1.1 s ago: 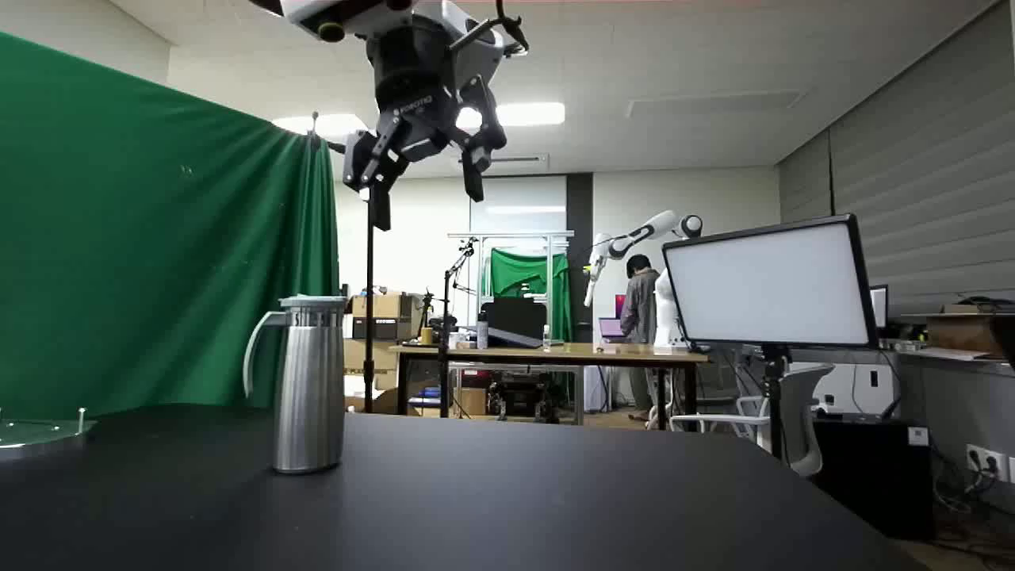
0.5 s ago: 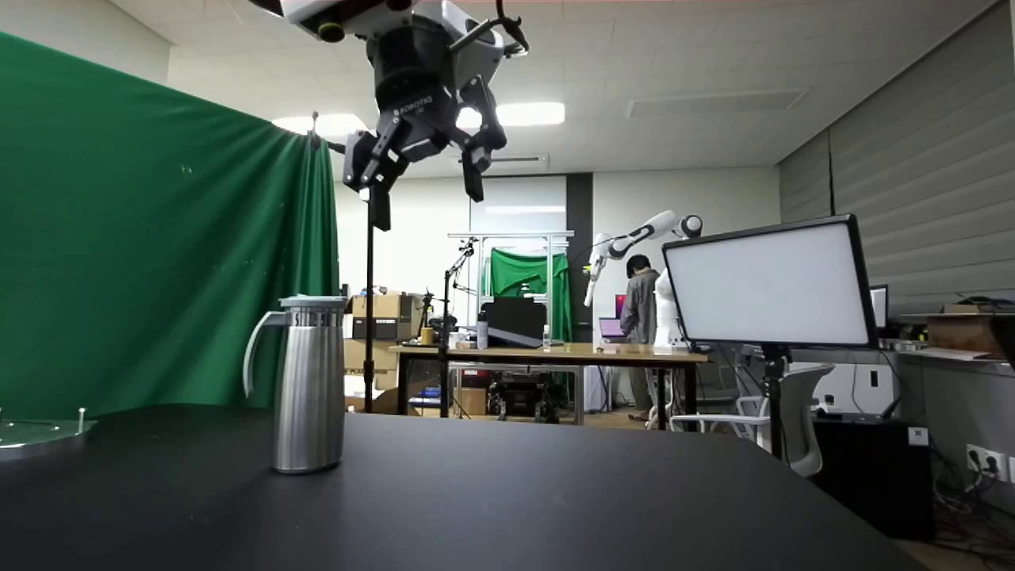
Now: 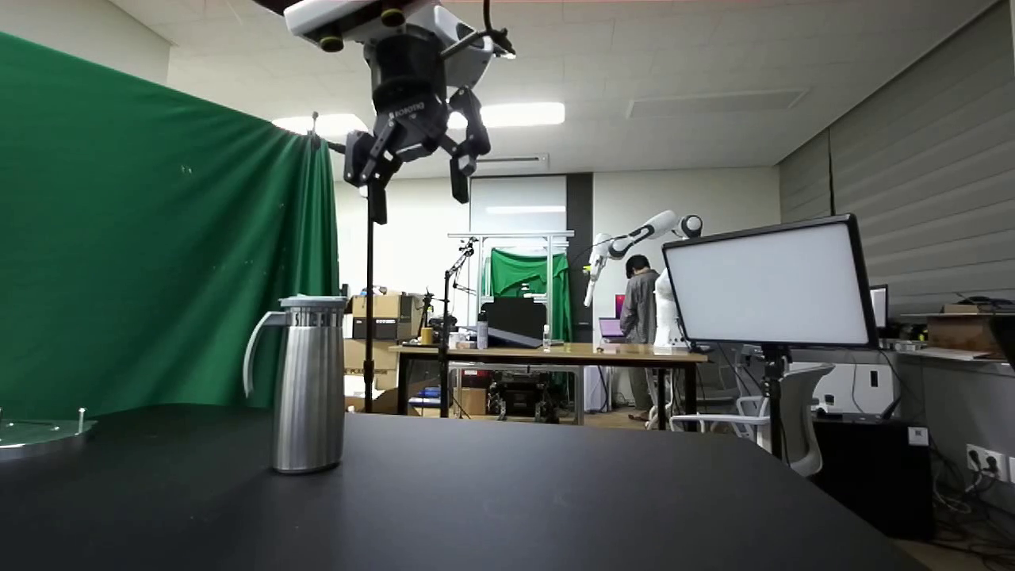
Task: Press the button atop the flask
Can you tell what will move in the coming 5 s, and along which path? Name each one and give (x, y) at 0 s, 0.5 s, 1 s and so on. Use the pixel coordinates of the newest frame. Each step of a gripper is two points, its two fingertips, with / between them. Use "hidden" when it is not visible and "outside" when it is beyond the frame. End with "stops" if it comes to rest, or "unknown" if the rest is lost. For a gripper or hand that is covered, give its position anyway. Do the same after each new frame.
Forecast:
black two-finger gripper: (381, 222)/(462, 201) (367, 228)/(407, 206) (354, 234)/(353, 210) (341, 241)/(334, 224) (328, 248)/(321, 239) (315, 255)/(307, 254) (298, 282)/(290, 282) (306, 289)/(298, 289) (306, 298)/(298, 298) (306, 283)/(298, 283) (314, 256)/(291, 256)

